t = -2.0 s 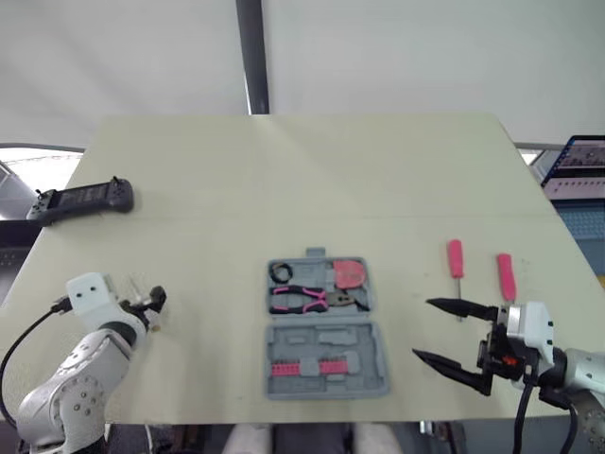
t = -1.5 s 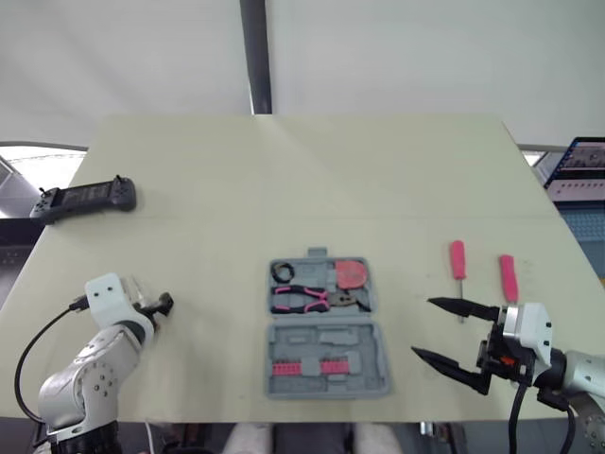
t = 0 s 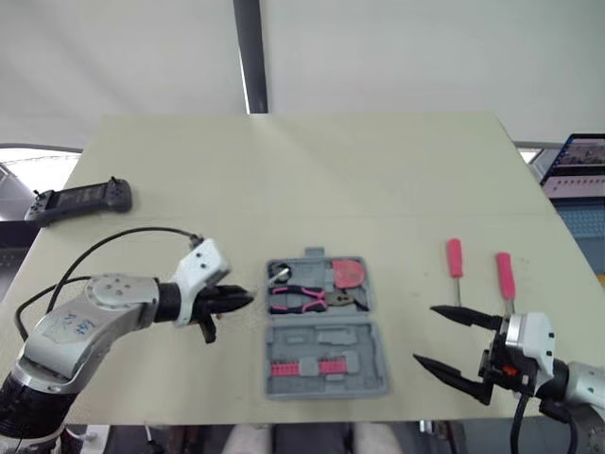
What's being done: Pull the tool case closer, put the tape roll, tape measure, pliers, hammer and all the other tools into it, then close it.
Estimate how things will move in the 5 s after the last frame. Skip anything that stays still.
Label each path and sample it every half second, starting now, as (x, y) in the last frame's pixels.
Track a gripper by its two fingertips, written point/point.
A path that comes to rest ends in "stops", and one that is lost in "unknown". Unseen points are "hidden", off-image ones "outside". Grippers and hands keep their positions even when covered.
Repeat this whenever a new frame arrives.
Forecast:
clear voltage tester screwdriver: (258, 290) (290, 311) (304, 324) (310, 324) (313, 325) (316, 328) (317, 329) (315, 323) stops
left gripper: (250, 292)/(253, 299) (279, 309)/(283, 318) (301, 319)/(304, 327) (306, 320)/(308, 327) (307, 322)/(309, 328) (310, 324)/(312, 331) (312, 325)/(314, 333) (309, 316)/(315, 334) (316, 296)/(320, 308) (313, 302)/(317, 308) (308, 314)/(312, 318)
right gripper: (429, 307)/(412, 355) (433, 316)/(416, 364) (440, 320)/(421, 368) (445, 329)/(426, 376) (454, 337)/(436, 385) (454, 337)/(436, 385) (454, 337)/(435, 386) (455, 338)/(436, 384) stops

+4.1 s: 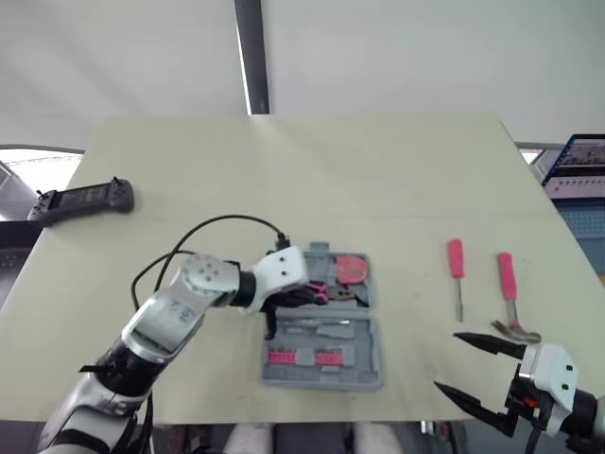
pink-handled hammer: (513, 300) (513, 300) (513, 300) (514, 300) (516, 303) (517, 305) (522, 311) (517, 306) stops
pink-handled screwdriver: (459, 278) (459, 278) (459, 278) (460, 279) (462, 281) (463, 284) (468, 288) (463, 284) stops
left gripper: (318, 292)/(321, 301) (312, 304)/(316, 310) (309, 315)/(313, 318) (311, 317)/(315, 320) (313, 319)/(317, 322) (316, 321)/(320, 323) (320, 323)/(323, 325) (313, 309)/(316, 313) (292, 297)/(299, 308) (215, 305)/(241, 339) (183, 350)/(207, 387)
right gripper: (452, 334)/(433, 381) (452, 334)/(433, 381) (453, 336)/(433, 382) (454, 339)/(434, 386) (459, 339)/(439, 385) (458, 335)/(438, 382) (458, 335)/(437, 382) (455, 332)/(434, 378) (451, 330)/(430, 376) (447, 335)/(427, 381) (441, 341)/(422, 385)

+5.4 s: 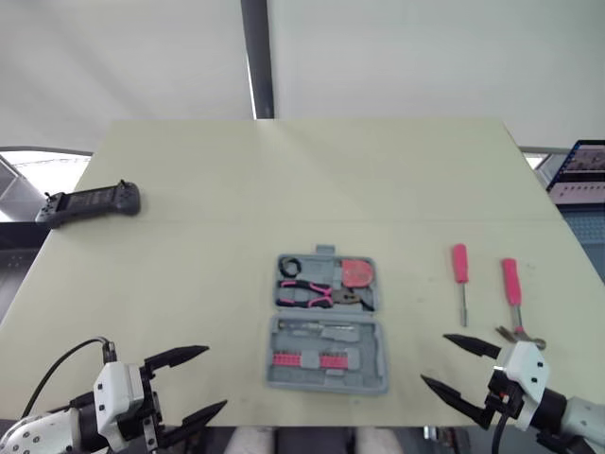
pink-handled hammer: (515, 304) (512, 302) (509, 299) (508, 297) (510, 297) (511, 298) (513, 300) (516, 302) (495, 286) (418, 314) (351, 337)
pink-handled screwdriver: (461, 282) (459, 281) (455, 278) (455, 277) (456, 277) (456, 277) (456, 277) (456, 277) (456, 274) stops
left gripper: (210, 347)/(228, 400) (239, 332)/(253, 391) (254, 324)/(267, 386) (259, 321)/(272, 382) (265, 316)/(280, 377) (268, 316)/(284, 377) (268, 320)/(283, 381) (265, 323)/(281, 385) (241, 320)/(259, 374) (220, 334)/(239, 388) (202, 347)/(221, 400)
right gripper: (442, 335)/(420, 375) (463, 339)/(431, 368) (520, 316)/(478, 333) (542, 306)/(506, 310) (535, 315)/(507, 311) (533, 321)/(510, 317) (528, 323)/(511, 326) (524, 321)/(515, 322) (514, 305)/(508, 308) (441, 321)/(437, 327) (378, 335)/(376, 341)

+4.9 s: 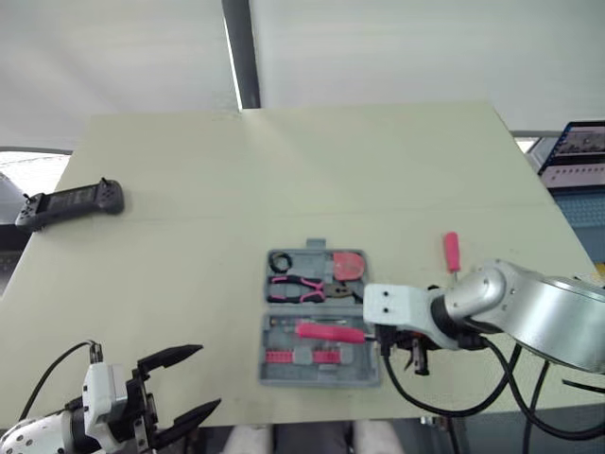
pink-handled hammer: (355, 337) (334, 338) (320, 336) (313, 335) stops
left gripper: (203, 346)/(222, 399) (198, 351)/(217, 402) (196, 358)/(216, 409) (196, 360)/(218, 412) (198, 361)/(219, 414) (199, 361)/(220, 414) (202, 356)/(224, 408) (206, 350)/(228, 401) stops
right gripper: (383, 335)/(381, 341) (359, 334)/(358, 341) (344, 331)/(344, 339) (336, 330)/(336, 338) (334, 332)/(334, 339) (335, 327)/(338, 351) (326, 323)/(328, 341) (313, 319)/(313, 326) (312, 323)/(311, 328) (313, 330)/(313, 335) (311, 330)/(311, 335)

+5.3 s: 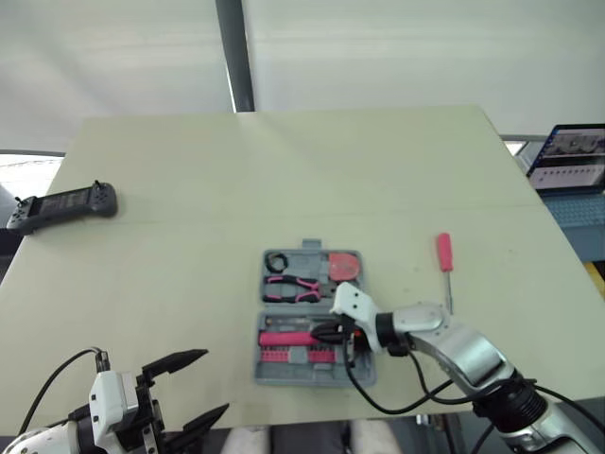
pink-handled screwdriver: (447, 270) (446, 273) (444, 277) (441, 281) (442, 283) (453, 281) (456, 278) (456, 278) (457, 279) (455, 277) (451, 275)
left gripper: (209, 351)/(230, 403) (209, 351)/(230, 403) (206, 350)/(227, 402) (205, 351)/(226, 403) (206, 350)/(226, 402) (214, 343)/(235, 392) (203, 347)/(227, 389) (188, 354)/(213, 394) (179, 357)/(207, 397) (218, 333)/(237, 385) (228, 326)/(246, 380)
right gripper: (310, 331)/(310, 336) (311, 332)/(311, 337) (310, 336)/(310, 341) (310, 339)/(310, 343) (312, 340)/(312, 345) (342, 333)/(343, 338) (407, 344)/(399, 369) (441, 356)/(426, 396) (448, 359)/(433, 400) (462, 342)/(438, 370) (462, 317)/(435, 334)

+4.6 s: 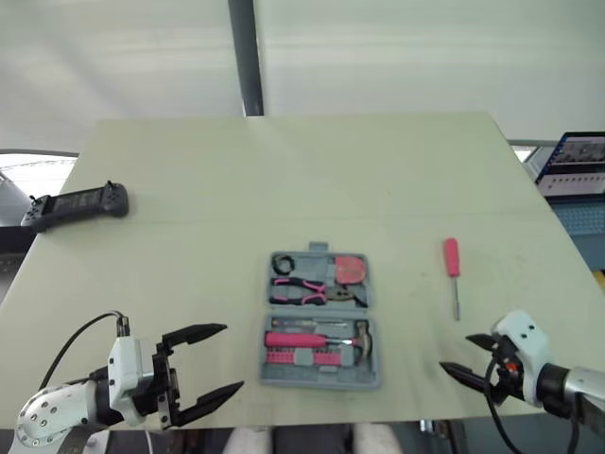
pink-handled screwdriver: (454, 276) (451, 274) (448, 273) (440, 276) (423, 286) (406, 296) (357, 339) (326, 359) (314, 366) (310, 371) (308, 366)
left gripper: (228, 326)/(245, 381) (229, 326)/(247, 379) (229, 325)/(248, 378) (228, 325)/(248, 377) (224, 327)/(243, 378) (220, 328)/(238, 379) (202, 347)/(220, 400) (191, 364)/(205, 423) (189, 372)/(201, 435) (191, 377)/(201, 441) (195, 376)/(205, 440)
right gripper: (465, 338)/(439, 362) (461, 312)/(435, 327) (456, 287)/(431, 292) (444, 274)/(422, 275) (421, 282)/(408, 285) (398, 289)/(393, 295) (350, 334)/(347, 341) (319, 355)/(317, 363) (307, 362)/(306, 370) (305, 367)/(304, 375) (305, 356)/(301, 382)

